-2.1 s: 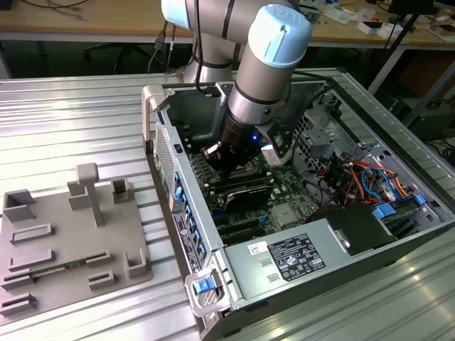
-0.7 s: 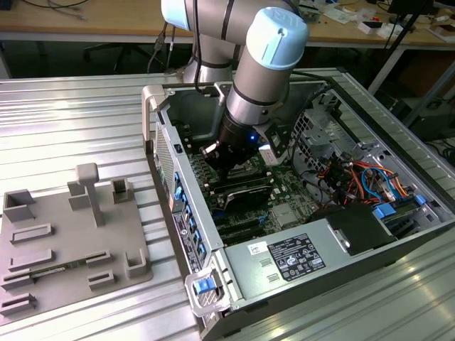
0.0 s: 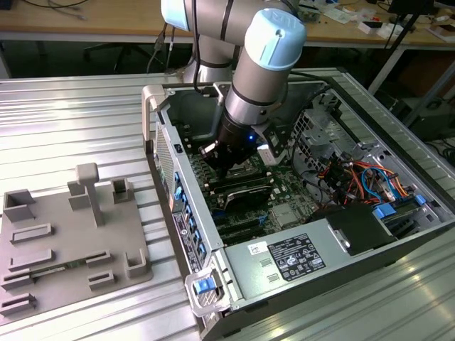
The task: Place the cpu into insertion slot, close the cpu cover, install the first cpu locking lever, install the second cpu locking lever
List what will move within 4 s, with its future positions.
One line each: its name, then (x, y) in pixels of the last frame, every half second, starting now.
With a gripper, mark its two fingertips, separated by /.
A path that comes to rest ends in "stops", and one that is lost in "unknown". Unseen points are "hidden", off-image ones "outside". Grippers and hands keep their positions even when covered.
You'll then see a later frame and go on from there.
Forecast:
gripper: (223, 172)/(223, 172) (223, 173)/(223, 173) (224, 174)/(224, 174) (224, 175)/(224, 175) (225, 174)/(225, 174) (226, 170)/(226, 170) (227, 165)/(226, 165) (227, 159)/(227, 159) (226, 158)/(226, 158)

